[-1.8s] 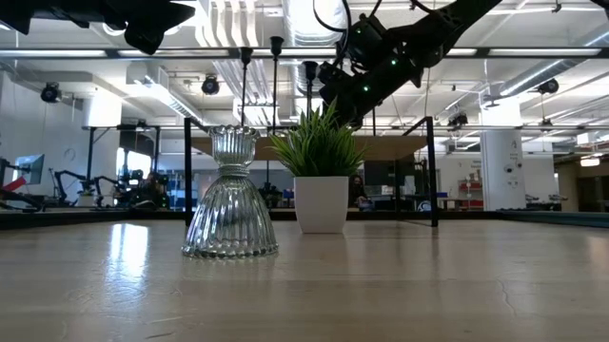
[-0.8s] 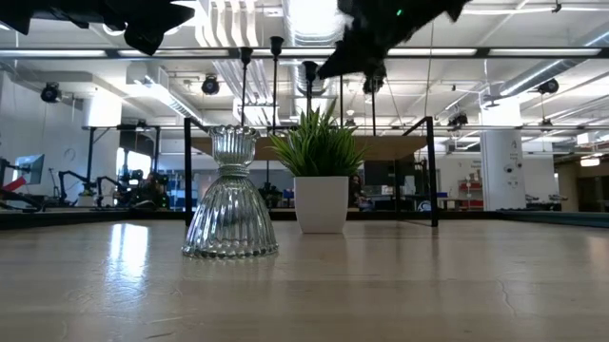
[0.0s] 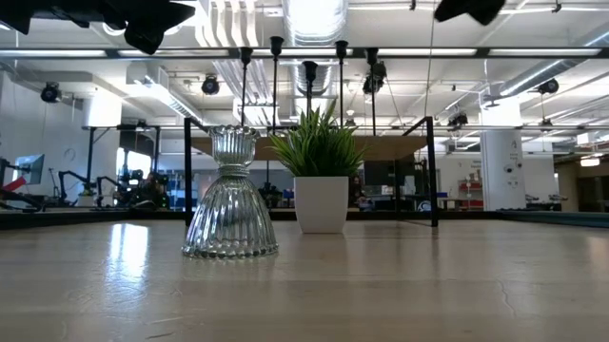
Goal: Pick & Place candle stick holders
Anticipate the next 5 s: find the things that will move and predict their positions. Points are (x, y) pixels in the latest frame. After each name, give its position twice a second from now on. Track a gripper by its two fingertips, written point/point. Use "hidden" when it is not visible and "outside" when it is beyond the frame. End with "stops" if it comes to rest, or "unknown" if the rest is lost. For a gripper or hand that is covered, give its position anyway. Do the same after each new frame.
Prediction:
ribbed glass candlestick holder: hidden hidden hidden hidden hidden hidden hidden (566, 194) (557, 194) (548, 194) (541, 193)
robot's right gripper: (435, 20)/(435, 20) (532, 22)/(532, 22) (593, 21)/(593, 21) outside outside outside outside (596, 178)/(596, 179) (559, 196)/(561, 194) (537, 201)/(542, 198) (517, 186)/(526, 185)

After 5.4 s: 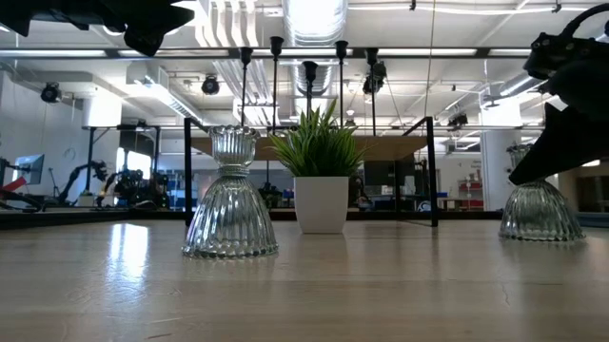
ribbed glass candlestick holder: (539, 193) (451, 109) (393, 86) (374, 98) (374, 113) (375, 117) stops
robot's right gripper: (513, 181)/(518, 181) (433, 97)/(440, 101) (377, 65)/(382, 68) (366, 93)/(371, 95) (362, 106)/(367, 108) (363, 112)/(368, 113) (363, 117)/(369, 119) (365, 121)/(374, 123) (363, 119)/(373, 121) (362, 93)/(371, 97) (377, 0)/(376, 15)

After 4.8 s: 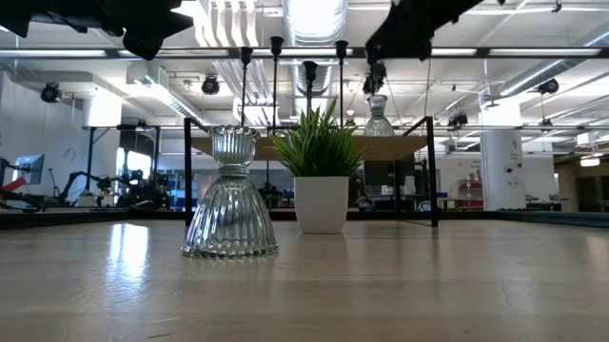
ribbed glass candlestick holder: (230, 193) (230, 193) (230, 193) (222, 193) (213, 193) (209, 192) (223, 162) (272, 44) (302, 35) (309, 69) (318, 94)
robot's left gripper: (188, 21)/(175, 5) (188, 19)/(175, 2) (189, 16)/outside (189, 11)/outside (190, 13)/outside (187, 49)/(193, 41) (187, 51)/(192, 44) stops
robot's right gripper: (365, 50)/(371, 60) (395, 19)/(391, 32) (381, 103)/(380, 111) (296, 159)/(306, 164) (210, 171)/(230, 177) (193, 166)/(211, 171) (198, 155)/(208, 158) (261, 11)/(267, 23) (296, 27)/(302, 34) (300, 66)/(306, 70) (309, 87)/(315, 90)

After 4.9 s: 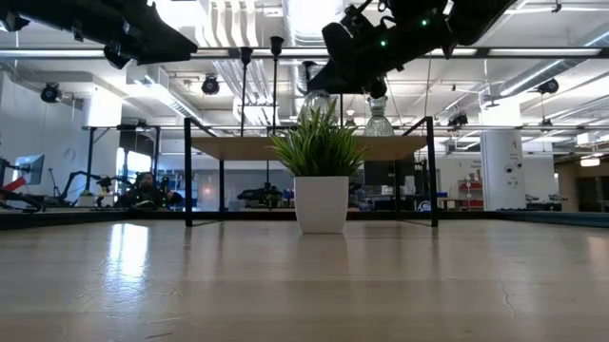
ribbed glass candlestick holder: (318, 94) (317, 96) (315, 108) (315, 109) (314, 109) (314, 109) (307, 110) (303, 111) (306, 113) stops
robot's right gripper: (309, 87)/(315, 90) (309, 89)/(314, 92) (305, 103)/(310, 105) (305, 103)/(310, 106) (304, 102)/(309, 105) (304, 103)/(310, 106) (294, 110)/(300, 113) (297, 109)/(302, 112) (299, 113)/(305, 115) stops

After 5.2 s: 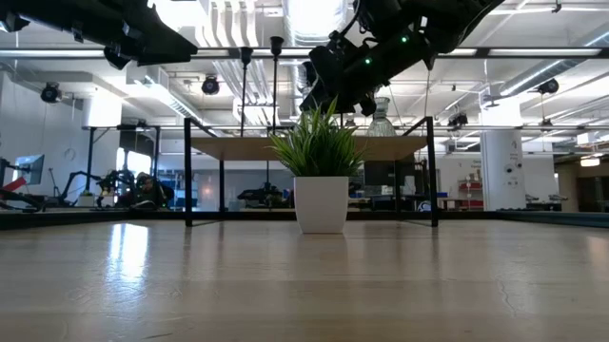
robot's right gripper: (301, 113)/(309, 117) (303, 111)/(312, 115) (303, 110)/(312, 114) (301, 107)/(312, 111) (309, 93)/(321, 99) (321, 76)/(331, 82) outside/(337, 8) (320, 47)/(321, 51) outside outside (386, 26)/(386, 26)

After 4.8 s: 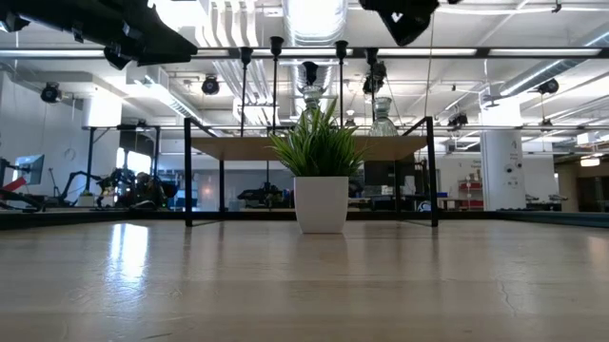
ribbed glass candlestick holder: hidden hidden hidden hidden hidden hidden hidden hidden hidden (28, 143) (143, 105)
robot's left gripper: (187, 56)/(193, 50) (189, 60)/(195, 53) (170, 64)/(167, 55) (85, 100)/(70, 82) outside outside outside outside outside outside (138, 82)/(139, 78)
robot's right gripper: outside (419, 45)/(419, 45) (463, 39)/(463, 39) (464, 48)/(464, 48) (453, 52)/(453, 52) (452, 29)/(452, 29) (450, 31)/(450, 32) stops

